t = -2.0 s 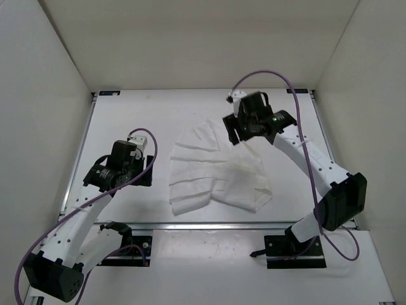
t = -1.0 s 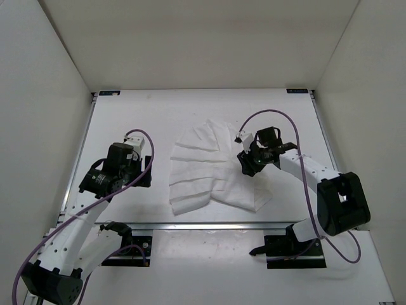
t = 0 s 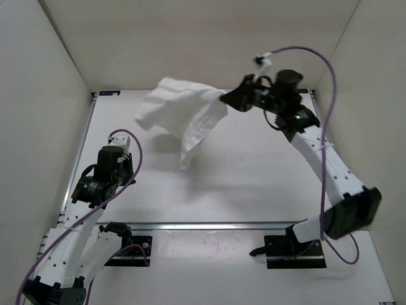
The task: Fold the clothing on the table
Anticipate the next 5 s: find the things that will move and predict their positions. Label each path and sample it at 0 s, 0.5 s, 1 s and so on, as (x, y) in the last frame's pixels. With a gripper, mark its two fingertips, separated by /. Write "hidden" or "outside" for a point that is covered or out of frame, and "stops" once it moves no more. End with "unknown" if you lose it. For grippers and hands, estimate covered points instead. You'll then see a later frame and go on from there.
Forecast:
white pleated skirt: (182, 113) (206, 149) (210, 156) (214, 141) (206, 133) (193, 136) (201, 145) (205, 149) (205, 149) (205, 140) (204, 165)
robot's left gripper: (127, 174)/(133, 174) (142, 172)/(154, 172) (171, 193)/(183, 189) (185, 182)/(185, 182) (165, 90)/(165, 90) (160, 75)/(160, 75) (166, 146)/(172, 145) (161, 186)/(175, 182) (165, 185)/(176, 182) (171, 165)/(171, 165) (168, 189)/(168, 189)
robot's right gripper: (221, 100)/(221, 100) (239, 183)/(239, 183) (243, 178)/(243, 178) (243, 177)/(243, 177) (259, 111)/(259, 111) (233, 89)/(233, 89) (238, 144)/(242, 145) (245, 175)/(252, 176) (241, 184)/(248, 185) (242, 172)/(243, 172) (249, 196)/(249, 196)

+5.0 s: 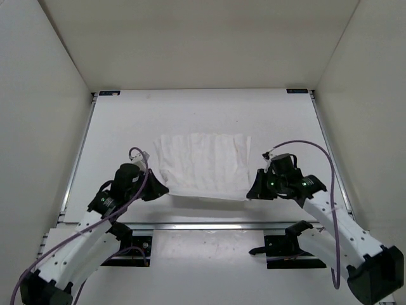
white pleated skirt: (204, 165) (204, 172) (204, 159) (204, 157) (204, 157) (206, 156) (212, 154) (204, 152) (199, 150) stops
robot's left gripper: (168, 189)/(168, 189) (168, 189)/(168, 189) (164, 150)/(169, 147) (159, 144)/(168, 135) (157, 175)/(169, 168) (165, 175)/(168, 172) (182, 170)/(182, 170) (184, 166)/(184, 166) (182, 167)/(186, 165) (172, 172)/(180, 165) (159, 160)/(175, 154)
robot's right gripper: (249, 196)/(249, 196) (255, 195)/(255, 195) (240, 143)/(241, 144) (246, 143)/(254, 147) (243, 167)/(251, 173) (247, 164)/(247, 164) (249, 139)/(249, 139) (199, 148)/(199, 148) (185, 163)/(187, 162) (187, 150)/(192, 147) (217, 148)/(223, 147)

